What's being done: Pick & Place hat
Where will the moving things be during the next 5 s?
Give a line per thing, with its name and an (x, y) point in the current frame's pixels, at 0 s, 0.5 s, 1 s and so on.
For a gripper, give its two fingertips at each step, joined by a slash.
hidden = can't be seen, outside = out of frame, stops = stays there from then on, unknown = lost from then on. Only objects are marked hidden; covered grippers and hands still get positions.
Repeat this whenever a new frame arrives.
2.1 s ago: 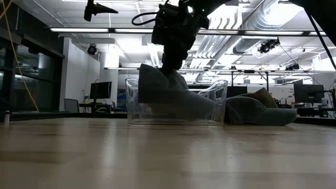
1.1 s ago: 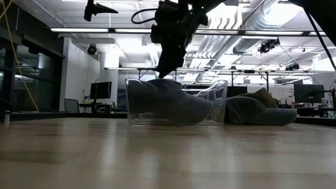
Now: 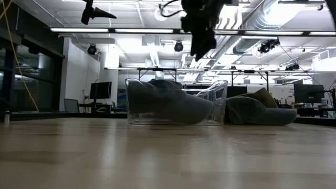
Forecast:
grey-green baseball cap: (257, 111) (257, 111) (257, 111) (257, 111) (257, 111) (252, 111) (246, 111) (241, 110) (236, 110) (233, 110) (232, 110)
brown baseball cap: (254, 106) (254, 106) (254, 106) (254, 106) (254, 106) (249, 106) (244, 106) (239, 106) stops
robot's right gripper: (192, 55)/(196, 61) (220, 62)/(231, 70) (246, 82)/(262, 91) (267, 90)/(286, 96) (280, 98)/(302, 102) (283, 111)/(306, 117) (263, 112)/(280, 122) (255, 106)/(271, 116) (257, 109)/(263, 114) (258, 111)/(259, 111) (264, 116)/(264, 116)

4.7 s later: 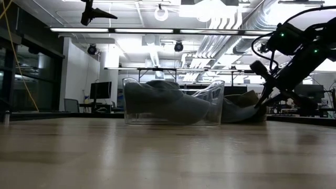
grey baseball cap: (165, 101) (160, 102) (156, 102) (150, 102) (146, 102) stops
grey-green baseball cap: (232, 110) (232, 110) (231, 104) (229, 95) (228, 82) (226, 58) (225, 34) (223, 10) (209, 2) (194, 0) (185, 0)
clear plastic bin: (173, 103) (168, 103) (163, 102) (157, 102) (152, 102) stops
robot's left gripper: (118, 17)/outside (118, 17)/outside (118, 17)/outside (118, 17)/outside (118, 17)/outside (118, 17)/outside (118, 17)/outside (118, 17)/outside (117, 19)/outside (126, 7)/outside (139, 3)/outside
robot's right gripper: (258, 111)/(259, 112) (265, 114)/(265, 115) (259, 96)/(259, 96) (254, 76)/(254, 76) (257, 71)/(257, 72) (257, 65)/(257, 65) (252, 29)/(252, 29) (251, 4)/(251, 4) outside outside outside

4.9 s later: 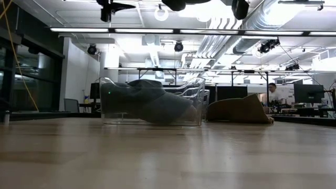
grey baseball cap: (146, 102) (146, 102) (146, 102) (146, 102) (146, 102) (146, 102) (146, 102) (147, 103) (149, 105) (150, 107) (151, 107)
grey-green baseball cap: (185, 0) (185, 0) (183, 0) (170, 5) (166, 14) (159, 32) (152, 50) (147, 67) (147, 74) (148, 79) (149, 81)
robot's left gripper: (136, 5)/outside (147, 3)/outside outside outside outside (151, 8)/outside (140, 36)/(147, 16) (129, 52)/(140, 34) (119, 60)/(132, 46) (104, 60)/(119, 49) (104, 59)/(119, 49)
robot's right gripper: outside outside outside outside (202, 11)/(202, 11) (194, 30)/(194, 30) (188, 47)/(188, 47) (181, 61)/(181, 62) (182, 63)/(182, 63) (186, 66)/(187, 67) (187, 66)/(191, 74)

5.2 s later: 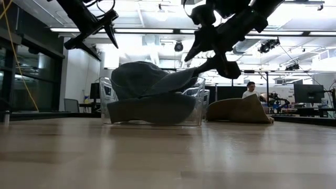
grey baseball cap: (151, 107) (150, 107) (150, 107) (148, 107) (145, 108) (143, 107) (142, 107) stops
grey-green baseball cap: (150, 81) (151, 80) (151, 80) (150, 82) (148, 86) (146, 86) (145, 88) (146, 90) (146, 90) stops
clear plastic bin: (152, 102) (152, 102) (152, 102) (151, 102) (148, 102) (147, 102) (146, 102) stops
robot's right gripper: (186, 60)/(193, 72) (206, 51)/(210, 61) (199, 58)/(199, 58) (181, 75)/(181, 75) (175, 96)/(175, 96) (168, 80)/(168, 80) (165, 91)/(165, 91) (165, 89)/(165, 89) (164, 70)/(164, 70) (145, 54)/(145, 54) (134, 73)/(134, 73)

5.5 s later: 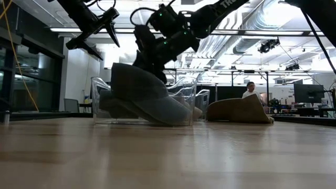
robot's right gripper: (125, 76)/(125, 76) (121, 59)/(121, 59) (145, 56)/(145, 56) (196, 70)/(200, 71) (228, 91)/(231, 88) (235, 102)/(240, 99) (236, 103)/(243, 101) (236, 102)/(243, 102) (236, 102)/(244, 102) (237, 108)/(245, 108) (242, 107)/(245, 107)

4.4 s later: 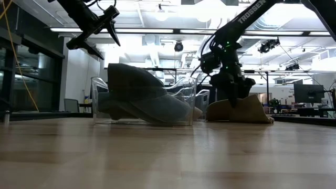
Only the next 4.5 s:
brown baseball cap: (240, 110) (241, 110) (243, 97) (245, 80) (215, 37) (185, 8) (170, 0) (169, 0) (164, 0) (158, 0)
robot's left gripper: (105, 59)/(120, 47) (105, 59)/(120, 47) (106, 58)/(120, 47) (106, 58)/(120, 46) (124, 43)/(135, 26) (140, 12)/outside outside (159, 0)/outside outside outside
robot's right gripper: (236, 106)/(245, 107) (241, 107)/(246, 107) (252, 102)/(252, 102) (248, 69)/(248, 69) (220, 24)/(220, 24) outside outside outside outside outside

